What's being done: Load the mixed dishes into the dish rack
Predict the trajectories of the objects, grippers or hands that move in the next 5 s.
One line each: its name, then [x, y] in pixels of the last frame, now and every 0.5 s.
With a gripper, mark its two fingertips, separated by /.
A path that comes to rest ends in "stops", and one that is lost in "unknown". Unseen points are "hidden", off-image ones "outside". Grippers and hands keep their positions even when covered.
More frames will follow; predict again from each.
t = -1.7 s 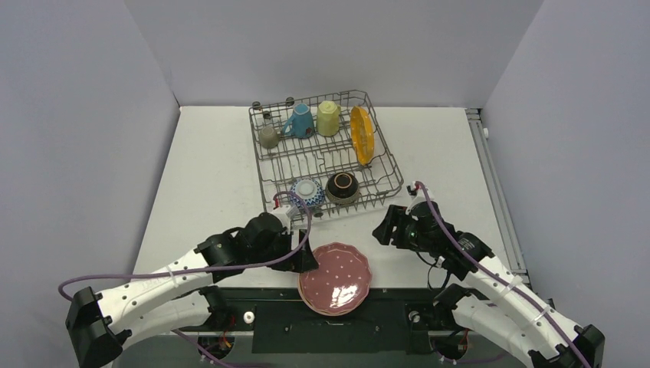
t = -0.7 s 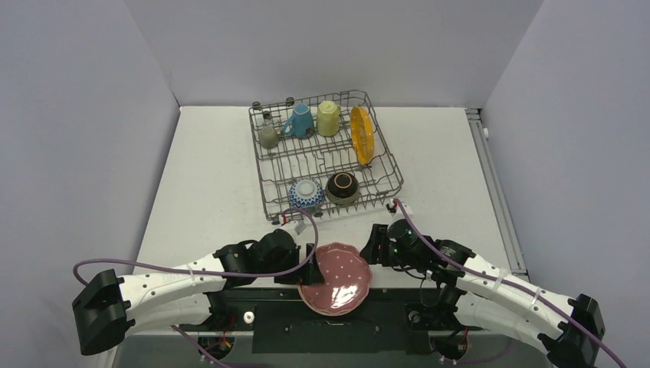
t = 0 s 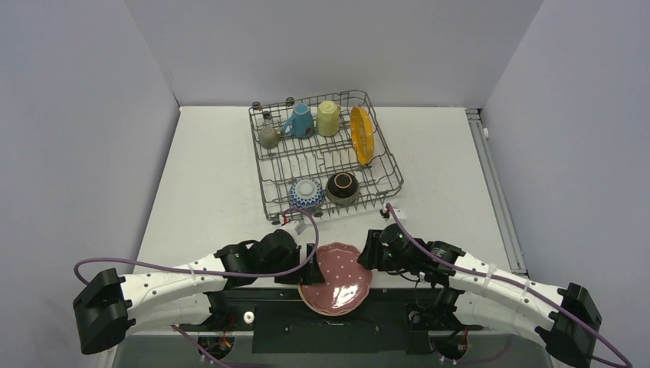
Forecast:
pink polka-dot plate: [335, 279] [336, 278] [337, 278] [341, 278] [346, 280] [354, 283] [355, 284] [346, 283] [337, 283] [331, 285] [330, 285]
pale yellow plate: [334, 281] [334, 281] [334, 281] [334, 281] [338, 282] [344, 283] [347, 285] stops
robot's left gripper: [302, 278]/[324, 280] [302, 278]/[324, 280] [303, 280]/[325, 281] [306, 280]/[329, 281] [314, 280]/[332, 281] [322, 282]/[325, 282] [322, 282]/[324, 282] [314, 276]/[316, 276] [302, 276]/[303, 276] [297, 278]/[298, 278] [297, 281]/[298, 281]
robot's right gripper: [359, 260]/[371, 260] [359, 263]/[366, 263] [359, 260]/[365, 260] [361, 260]/[368, 260] [363, 265]/[372, 265] [371, 268]/[380, 268] [373, 270]/[382, 270] [369, 266]/[378, 266] [355, 269]/[364, 269] [346, 271]/[356, 271] [340, 276]/[349, 277]

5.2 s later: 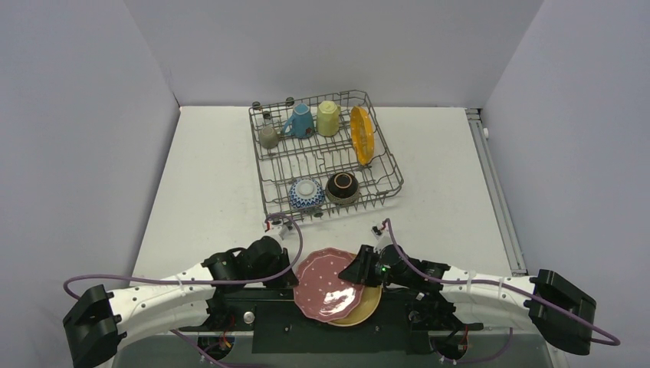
pink polka-dot plate: [329, 286] [329, 286] [329, 283] [333, 281] [338, 262] [341, 224] [343, 188] [343, 156] [342, 146] stops
robot's left gripper: [296, 282]/[298, 282] [296, 282]/[297, 282] [296, 278]/[298, 278] [287, 265]/[301, 265] [275, 249]/[299, 251] [267, 235]/[295, 242] [267, 234]/[294, 245] [266, 228]/[293, 240] [260, 225]/[288, 235] [254, 219]/[283, 226] [250, 217]/[279, 222]
robot's right gripper: [340, 276]/[346, 277] [339, 275]/[345, 276] [342, 272]/[346, 273] [346, 271]/[351, 271] [352, 253]/[357, 253] [360, 216]/[366, 216] [357, 172]/[364, 171] [356, 141]/[364, 140] [347, 125]/[355, 123] [338, 124]/[346, 122] [345, 121]/[352, 119]

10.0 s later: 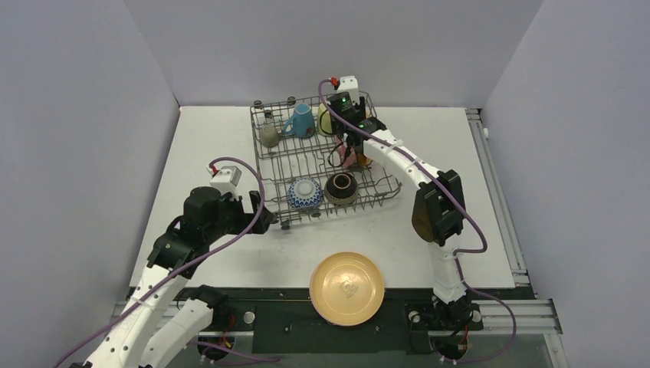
robot's left gripper: [243, 213]/[273, 215] [244, 213]/[273, 215] [245, 213]/[274, 215] [249, 219]/[277, 217] [251, 213]/[279, 206] [259, 204]/[285, 196] [264, 206]/[289, 198] [280, 211]/[306, 207] [284, 213]/[310, 211] [283, 221]/[309, 220] [288, 253]/[312, 255]
robot's right gripper: [343, 124]/[357, 122] [343, 120]/[359, 118] [353, 130]/[370, 129] [354, 172]/[371, 169] [367, 206]/[382, 203] [381, 225]/[395, 223] [385, 230]/[399, 228] [388, 234]/[402, 232] [390, 238]/[404, 237] [392, 241]/[407, 242] [386, 253]/[400, 253]

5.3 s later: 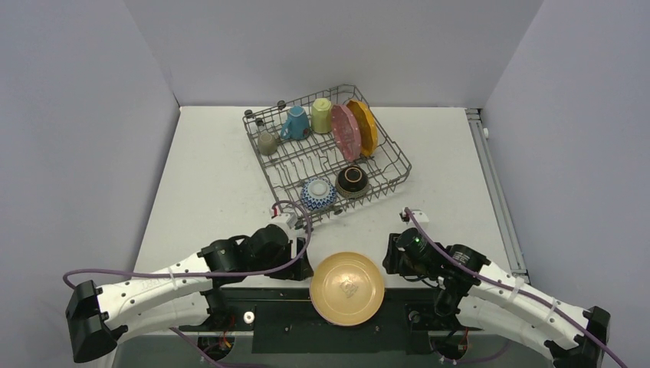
pale yellow plate: [347, 289] [347, 289] [347, 287] [346, 284] [346, 277] [346, 268] [345, 268] [346, 268] [347, 268] [347, 272] [347, 274]
robot's left gripper: [291, 269]/[312, 272] [295, 280]/[311, 282] [297, 281]/[314, 282] [296, 283]/[313, 284] [295, 280]/[314, 282] [297, 279]/[316, 281] [307, 277]/[319, 277] [315, 276]/[316, 276] stops
robot's right gripper: [384, 263]/[397, 263] [378, 274]/[388, 272] [379, 276]/[382, 276] [378, 272]/[380, 271] [380, 264]/[382, 263] [380, 258]/[382, 257] [379, 258]/[381, 257] [381, 257]/[383, 257] [375, 256]/[383, 254] [369, 259]/[380, 256] [371, 262]/[375, 261]

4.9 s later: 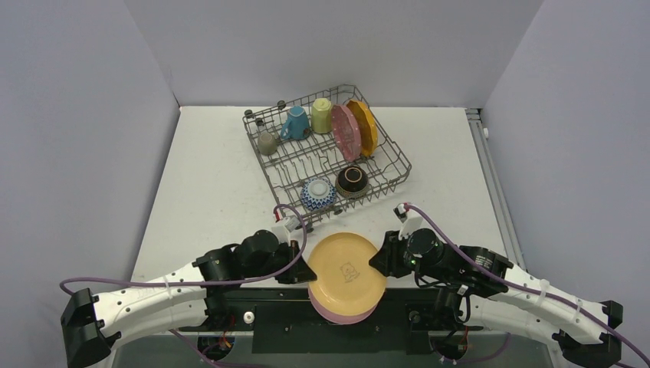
pale yellow plate: [347, 274] [345, 274] [346, 251] [345, 209] [341, 169] [333, 162] hidden hidden hidden hidden hidden
robot's left gripper: [315, 276]/[316, 276] [312, 276]/[314, 276] [302, 262]/[317, 264] [277, 234]/[302, 241] [263, 227]/[291, 235] [263, 229]/[291, 239] [261, 229]/[289, 239] [259, 225]/[287, 233] [259, 223]/[286, 229] stops
robot's right gripper: [370, 262]/[376, 260] [371, 262]/[374, 261] [373, 242]/[377, 241] [378, 198]/[383, 197] [366, 155]/[370, 154] [354, 135]/[359, 133] [344, 128]/[347, 126] [342, 128]/[346, 126] [341, 126]/[344, 124] [343, 125]/[346, 123] [339, 130]/[342, 128]

